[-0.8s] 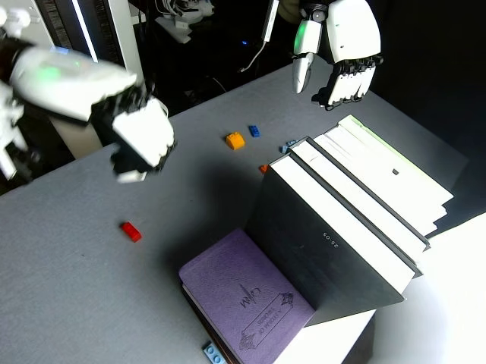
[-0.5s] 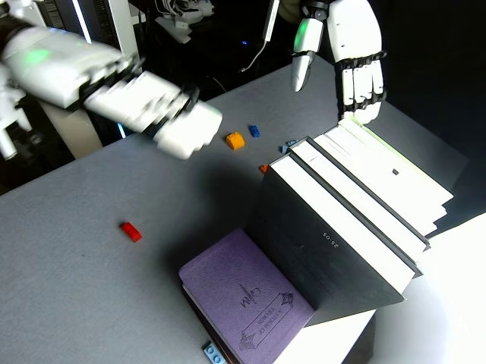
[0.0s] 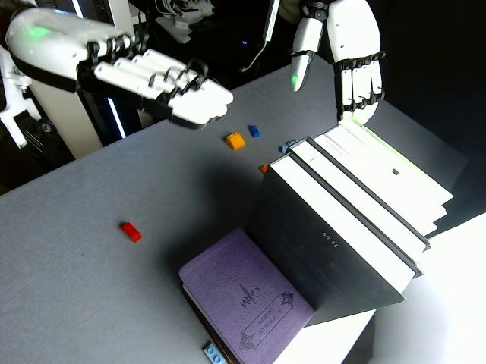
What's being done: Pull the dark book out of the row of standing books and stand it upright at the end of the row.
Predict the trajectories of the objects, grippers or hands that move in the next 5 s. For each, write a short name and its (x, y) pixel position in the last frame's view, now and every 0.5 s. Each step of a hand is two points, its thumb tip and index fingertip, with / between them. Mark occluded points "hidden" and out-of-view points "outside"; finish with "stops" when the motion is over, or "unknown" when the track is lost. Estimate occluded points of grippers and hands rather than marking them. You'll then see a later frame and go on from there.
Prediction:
dark hardcover book: (334, 218) (334, 218) (334, 218) (334, 218) (334, 218) (330, 215) (311, 201) (289, 184) (274, 173) (263, 167) (251, 168)
left robot hand: (176, 95)/(227, 102) (205, 85)/(240, 124) (246, 82)/(284, 126) (282, 82)/(322, 131) (286, 103)/(318, 154) (273, 99)/(307, 148) (243, 91)/(277, 136) (210, 83)/(243, 124) (200, 82)/(229, 118) (190, 90)/(208, 128) (174, 112)/(184, 147)

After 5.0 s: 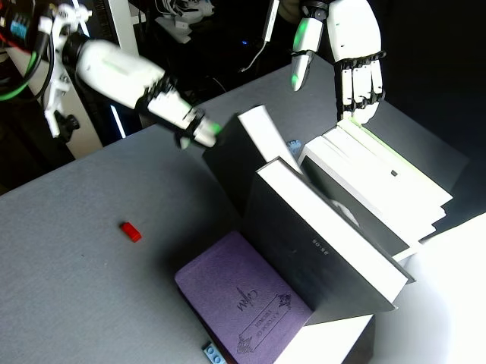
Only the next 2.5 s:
dark hardcover book: (251, 168) (238, 171) (233, 174) stops
left robot hand: (174, 112)/(184, 147) (160, 124)/(168, 154) (150, 133)/(172, 163) (143, 140)/(158, 183) (135, 147)/(145, 203) (128, 154)/(132, 223)

